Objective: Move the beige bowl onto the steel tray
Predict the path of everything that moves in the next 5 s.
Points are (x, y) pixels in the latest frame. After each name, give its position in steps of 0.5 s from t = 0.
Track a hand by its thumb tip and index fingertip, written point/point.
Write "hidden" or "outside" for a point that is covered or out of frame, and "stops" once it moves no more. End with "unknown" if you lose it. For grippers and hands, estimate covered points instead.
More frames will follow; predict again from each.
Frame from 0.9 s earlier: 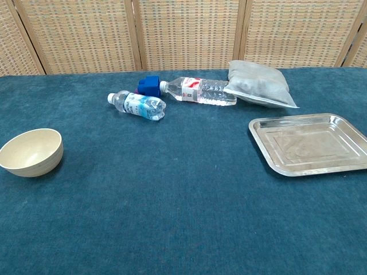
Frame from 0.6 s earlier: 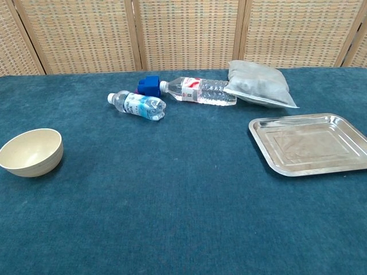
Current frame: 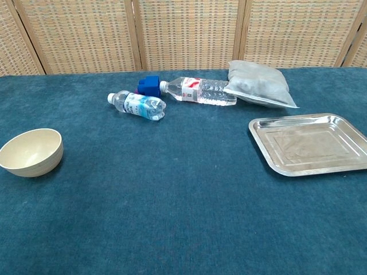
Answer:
beige bowl: (31, 152) (31, 152) (34, 146) (107, 121) (198, 127) (206, 152) (206, 152) (206, 152) (206, 152) (203, 151) (225, 118)
left robot hand: outside (13, 183)/(30, 153) (17, 163)/(22, 156) (86, 135)/(91, 127) (176, 141)/(188, 123) (184, 171)/(222, 112) (81, 92)/(105, 21) outside outside outside outside
right robot hand: outside outside outside outside outside outside outside (317, 177)/(252, 119) (246, 191)/(203, 156) (227, 171)/(217, 160) (251, 128)/(244, 121)

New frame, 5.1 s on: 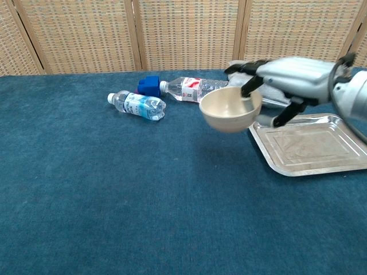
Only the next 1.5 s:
beige bowl: (231, 109) (322, 106) (323, 131) (339, 137)
right robot hand: (257, 118)/(251, 112) (344, 117)/(340, 111) (350, 137)/(343, 132) (366, 129)/(339, 74)

